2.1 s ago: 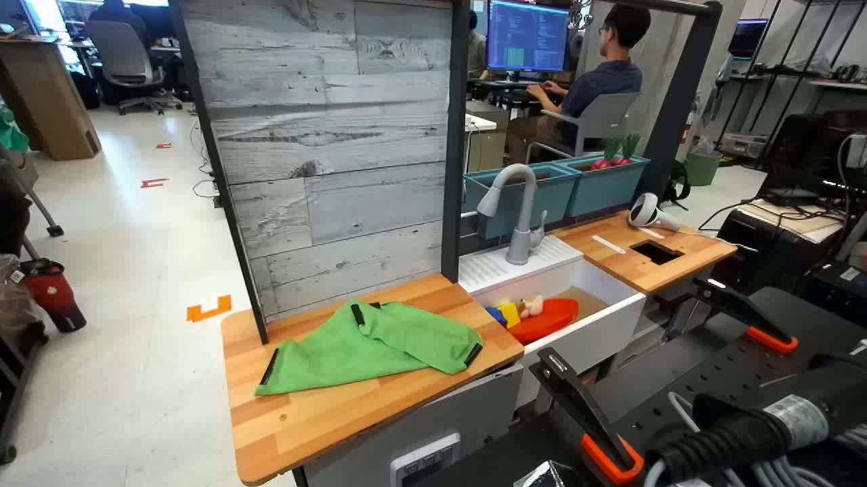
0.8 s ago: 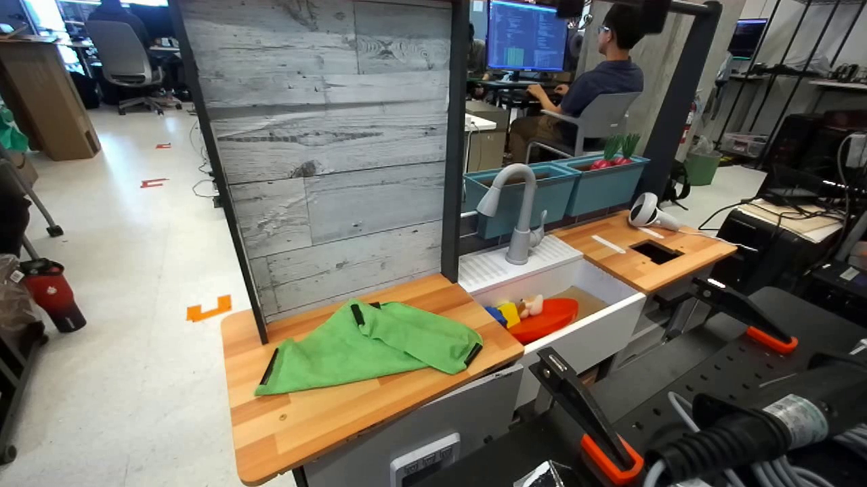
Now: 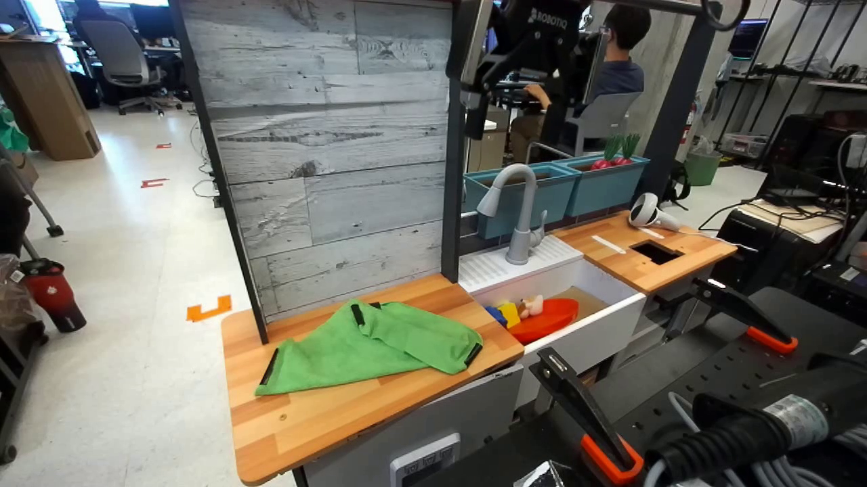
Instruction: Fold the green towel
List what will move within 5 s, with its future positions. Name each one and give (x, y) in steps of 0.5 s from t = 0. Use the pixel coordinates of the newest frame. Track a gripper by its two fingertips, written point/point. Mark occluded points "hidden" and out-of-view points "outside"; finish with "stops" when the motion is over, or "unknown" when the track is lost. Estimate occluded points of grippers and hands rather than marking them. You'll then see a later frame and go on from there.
green towel: (371, 348) (371, 348) (371, 348) (371, 348) (371, 348) (371, 348) (371, 348) (372, 344) (371, 338) (381, 323) (390, 316)
gripper: (547, 143)/(478, 139) (500, 185)/(431, 178) (439, 241)/(372, 236) (414, 270)/(353, 267) (412, 288)/(356, 286) (414, 303)/(360, 303) (407, 316)/(352, 318) (393, 321)/(365, 323) (381, 320)/(378, 320) (389, 296)/(385, 296) (414, 275)/(385, 273)

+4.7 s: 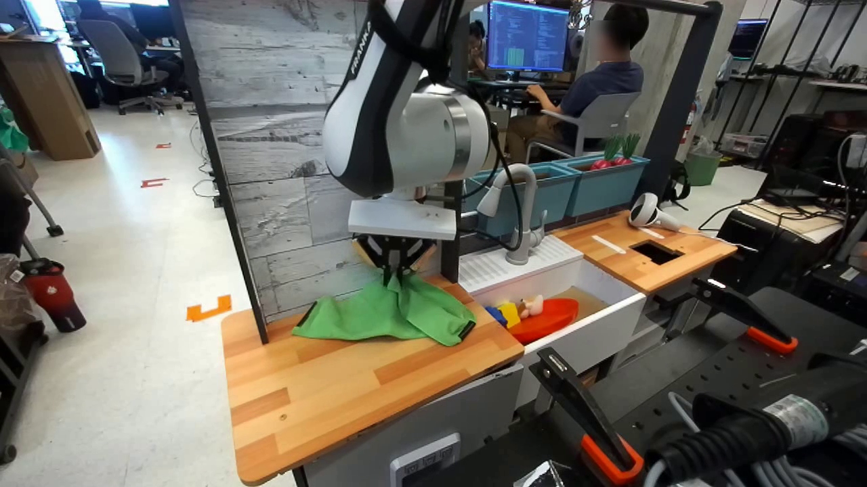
green towel: (387, 313) (392, 318) (392, 318) (392, 319) (391, 321) (385, 335) (369, 333) (375, 300) (383, 294) (389, 294) (400, 292)
gripper: (399, 283)/(388, 283) (420, 275)/(381, 274) (430, 289)/(381, 288) (420, 299)/(396, 299) (406, 302)/(405, 302) (397, 312)/(396, 312) (372, 296)/(371, 296) (375, 248)/(374, 248) (387, 248)/(385, 248) (387, 256)/(385, 256) (405, 235)/(404, 235)

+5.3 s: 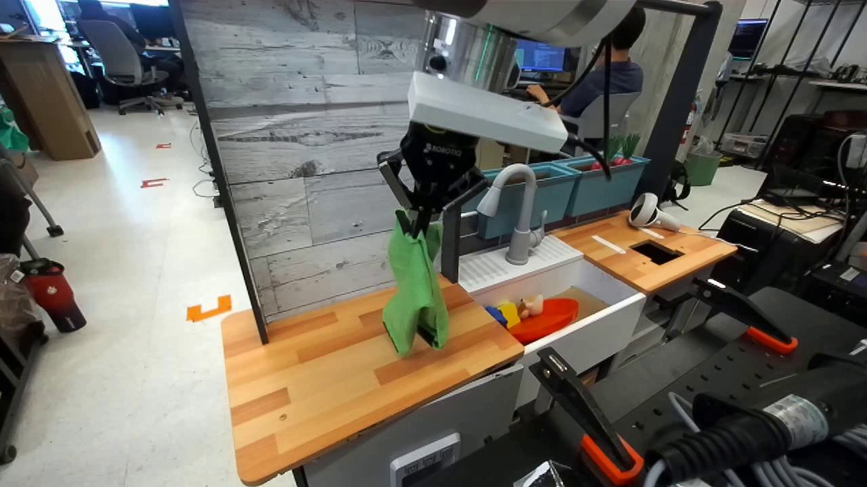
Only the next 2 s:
green towel: (416, 287) (429, 330) (424, 340) (409, 341) (408, 342)
gripper: (419, 236)/(417, 235) (428, 283)/(427, 284) (397, 308)/(395, 308) (375, 318)/(354, 321) (385, 302)/(331, 308)

